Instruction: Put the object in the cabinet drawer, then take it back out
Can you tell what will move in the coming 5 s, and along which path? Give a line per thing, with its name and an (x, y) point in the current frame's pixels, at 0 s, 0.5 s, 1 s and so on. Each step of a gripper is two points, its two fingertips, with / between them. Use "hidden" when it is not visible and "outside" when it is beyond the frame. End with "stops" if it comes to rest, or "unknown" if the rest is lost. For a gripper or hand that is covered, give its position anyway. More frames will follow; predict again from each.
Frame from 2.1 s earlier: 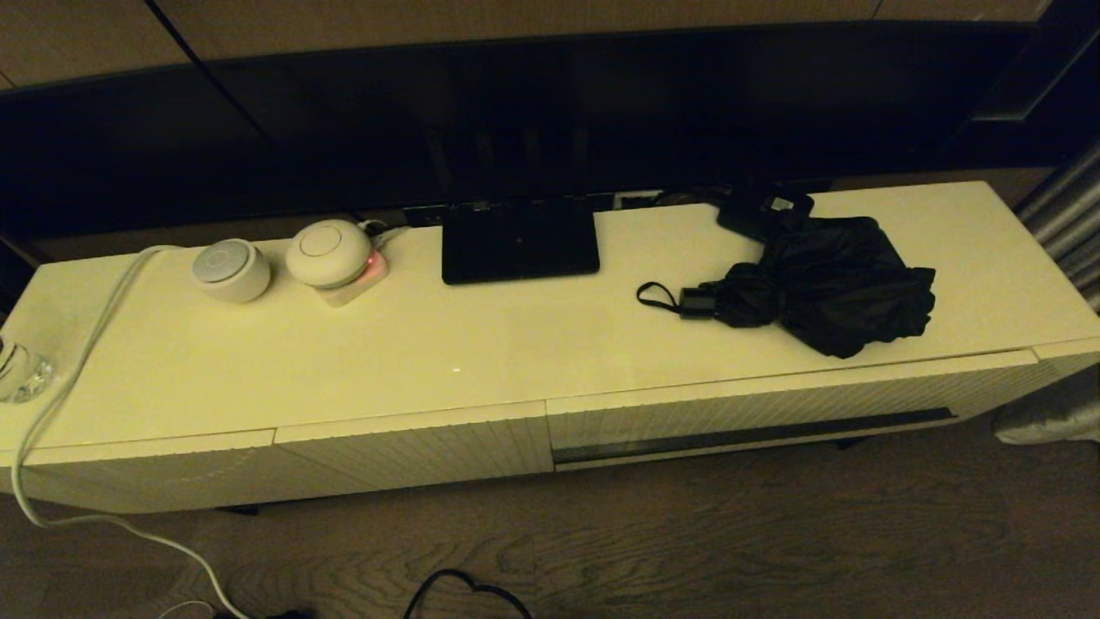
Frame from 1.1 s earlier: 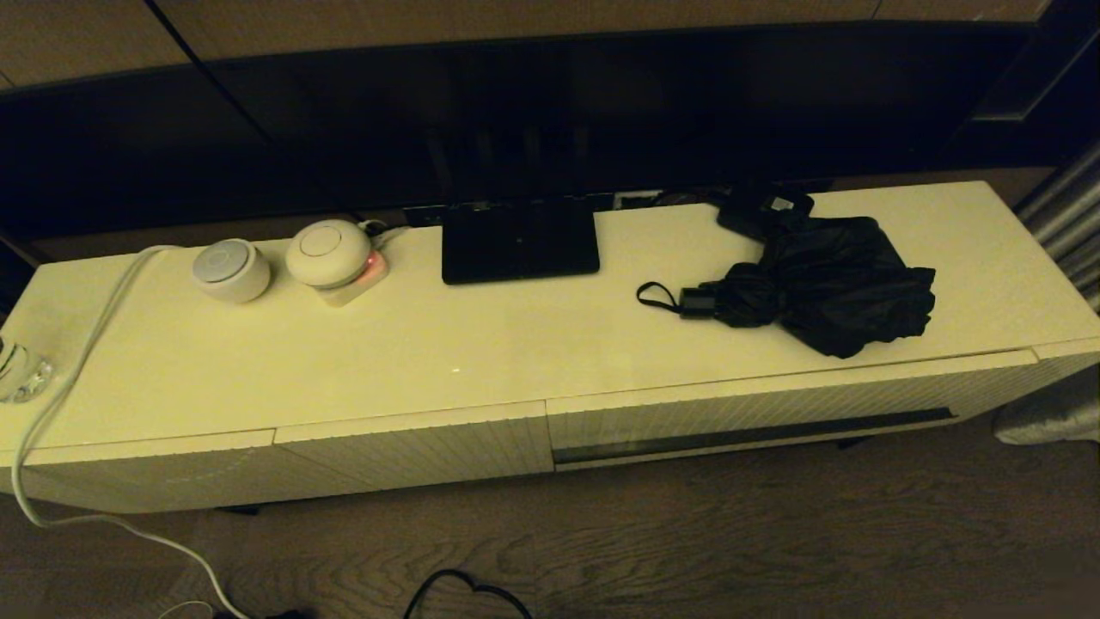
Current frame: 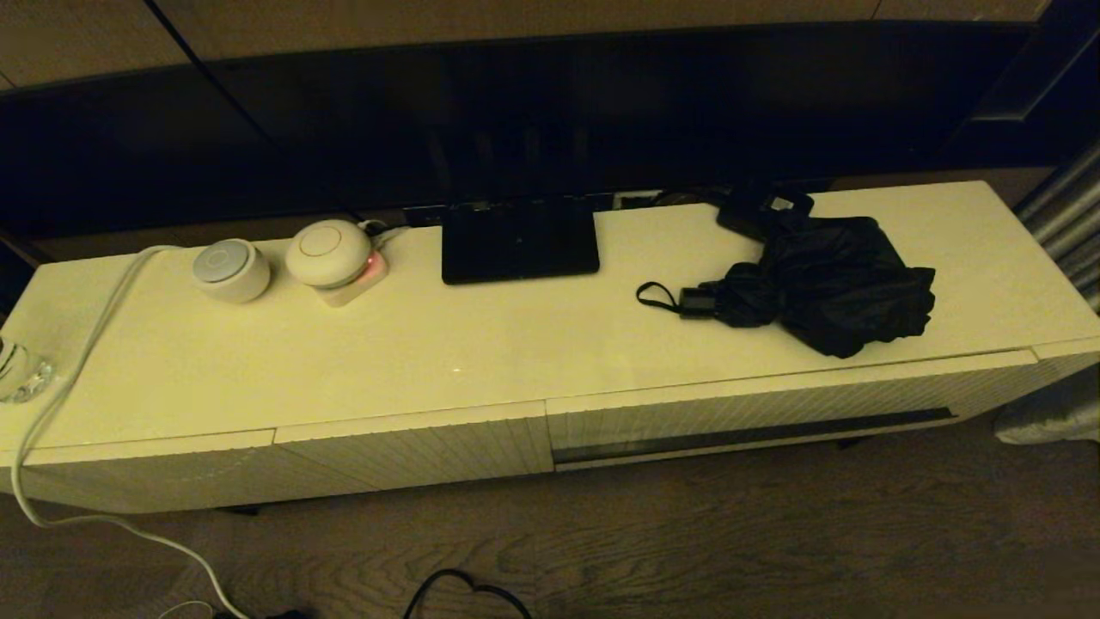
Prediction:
robot's right gripper: outside outside (964, 484)/(965, 482) (886, 550)/(886, 547) (813, 540)/(813, 538) (786, 534)/(786, 532) (766, 524)/(766, 522) (793, 519)/(791, 501) (806, 548)/(798, 485) (815, 561)/(804, 482) (795, 536)/(786, 457)

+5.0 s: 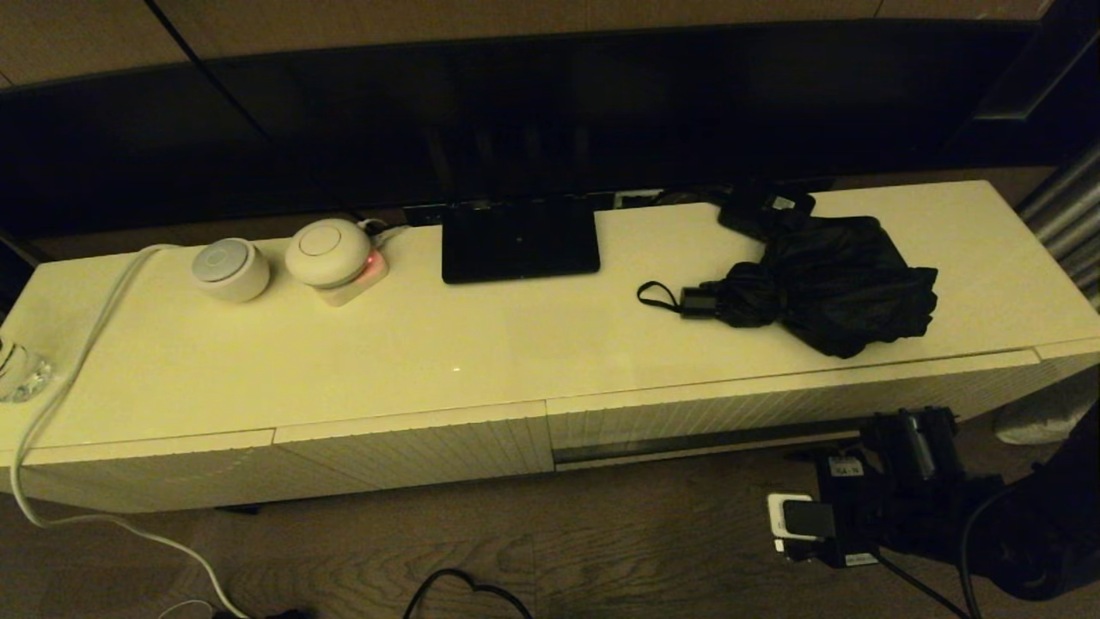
white cabinet drawer with ribbed front: (777, 409) (777, 409) (777, 409) (777, 409) (778, 412) (785, 423) (794, 438) (799, 449) stops
robot's right gripper: (795, 536)/(786, 457) (777, 517)/(770, 441) (763, 495)/(759, 421) (759, 496)/(755, 424) (767, 527)/(759, 451) (783, 564)/(769, 481) (809, 617)/(789, 524) (818, 617)/(799, 519) (856, 608)/(848, 554) (927, 605)/(928, 602) outside

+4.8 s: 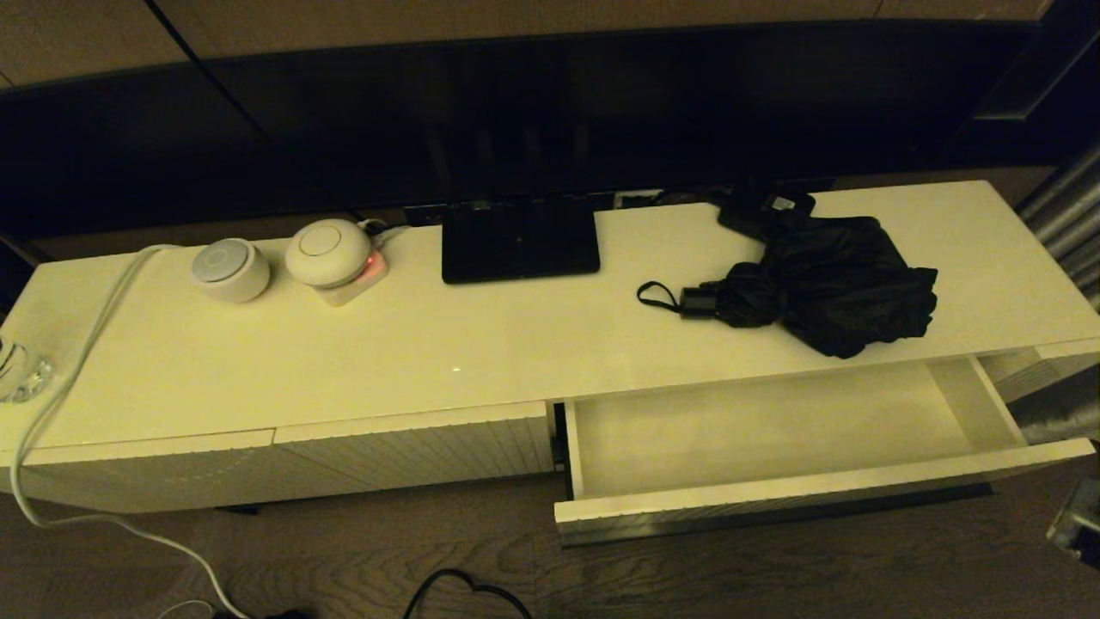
white cabinet drawer with ribbed front: (799, 449) (799, 449) (799, 449) (799, 449) (799, 449) (799, 449) (799, 450) (804, 466) (811, 490) (816, 504) (816, 506)
robot's right gripper: outside (952, 567)/(954, 567) (867, 462)/(868, 463) (845, 454)/(846, 455) (830, 434)/(832, 434) (811, 439)/(813, 439) (814, 472)/(816, 472) (842, 533)/(844, 533) (849, 588)/(850, 588) outside (855, 577)/(857, 576)

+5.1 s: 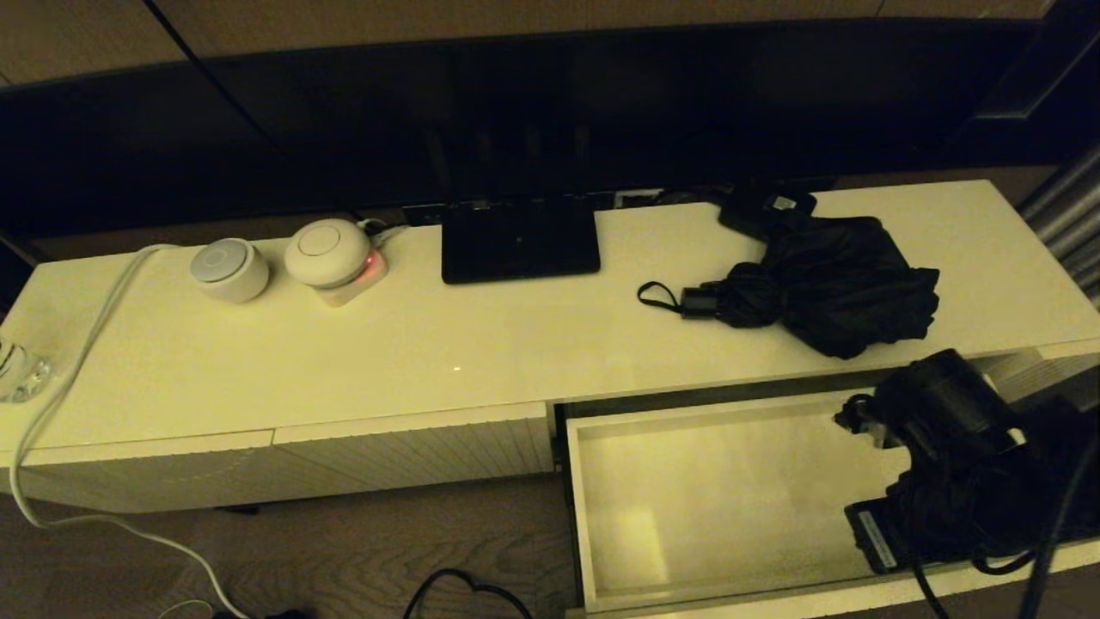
black folding umbrella: (820, 289) (820, 289) (820, 289) (820, 289) (820, 289) (820, 289) (820, 289) (820, 289) (820, 292) (821, 300) (848, 357)
robot's right gripper: (861, 547)/(863, 546) (940, 522)/(941, 520) (884, 408)/(884, 406) (814, 402)/(813, 342) (808, 367)/(805, 286) (804, 356)/(797, 273) (791, 325)/(787, 241) (802, 331)/(802, 248) (816, 336)/(813, 274) (816, 346)/(816, 314) (844, 333)/(843, 301)

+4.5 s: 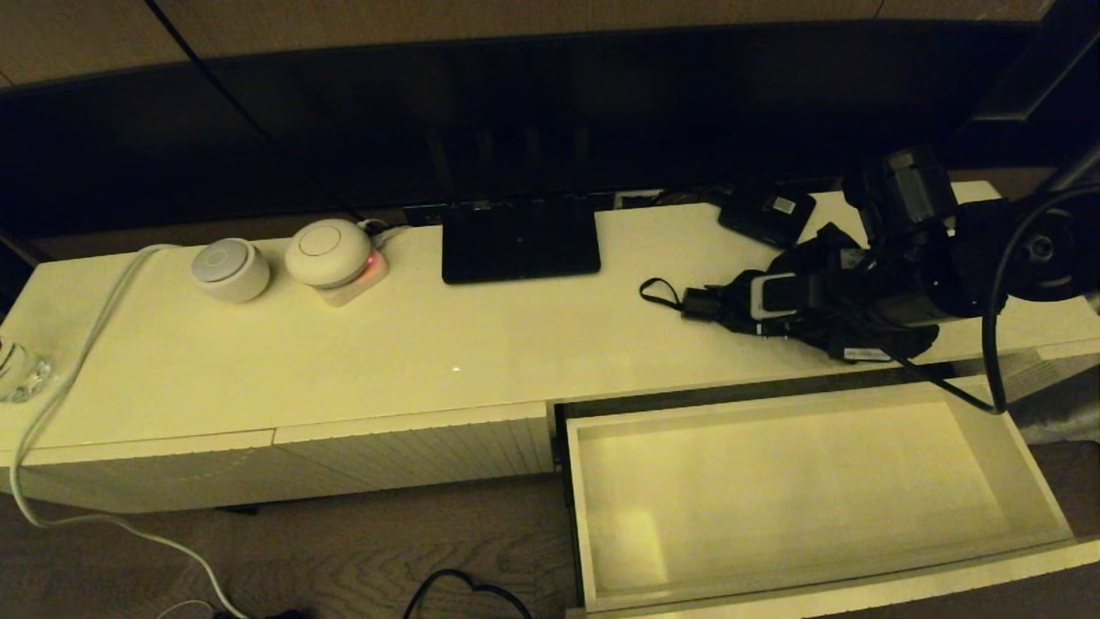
black folding umbrella: (822, 301) (850, 361) (878, 421) (890, 466) (870, 480) (855, 484) (848, 487) (839, 494) stops
robot's right gripper: (817, 346)/(817, 314) (848, 332)/(847, 300) (931, 432)/(923, 392) (919, 520)/(912, 481) (878, 512)/(874, 480) (888, 529)/(882, 497) (872, 528)/(867, 497) (875, 546)/(866, 476) (900, 524)/(895, 430) (936, 551)/(935, 547) outside

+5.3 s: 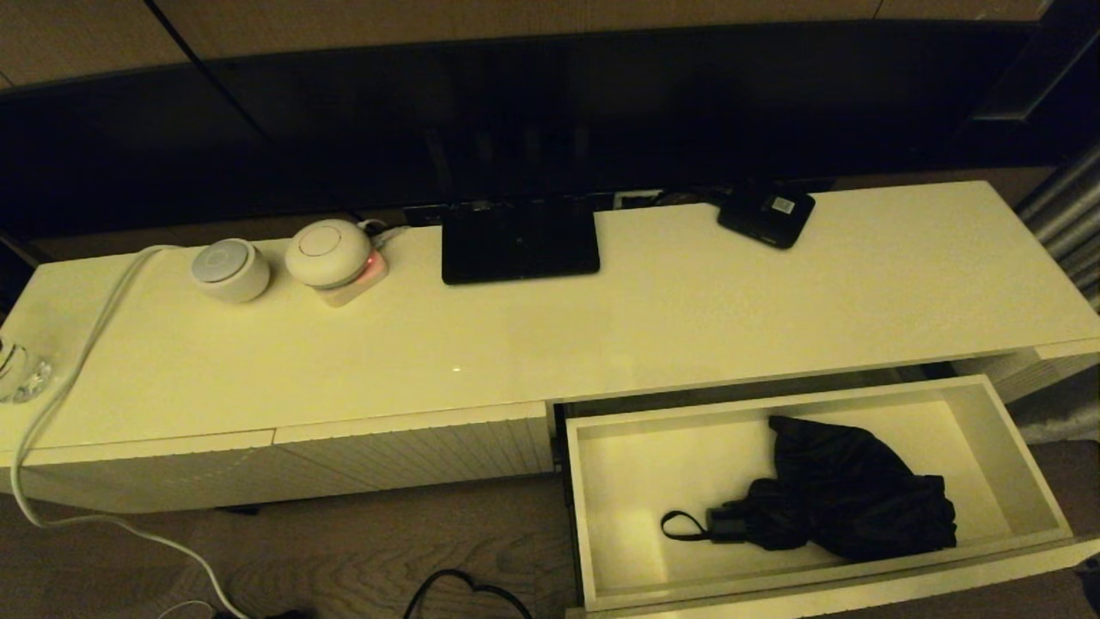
black folding umbrella: (837, 495) (831, 480) (826, 465) (812, 435) (792, 396) (782, 375) hidden hidden hidden hidden hidden
white cabinet drawer with ribbed front: (816, 506) (813, 493) (809, 481) (801, 460) (790, 432) (780, 414) stops
robot's right gripper: outside outside (864, 607)/(864, 604) (821, 518)/(821, 516) (795, 445)/(795, 443) (782, 409)/(782, 407) (777, 398)/(777, 397) (820, 449)/(820, 447) (902, 585)/(901, 582) outside (850, 590)/(846, 560)

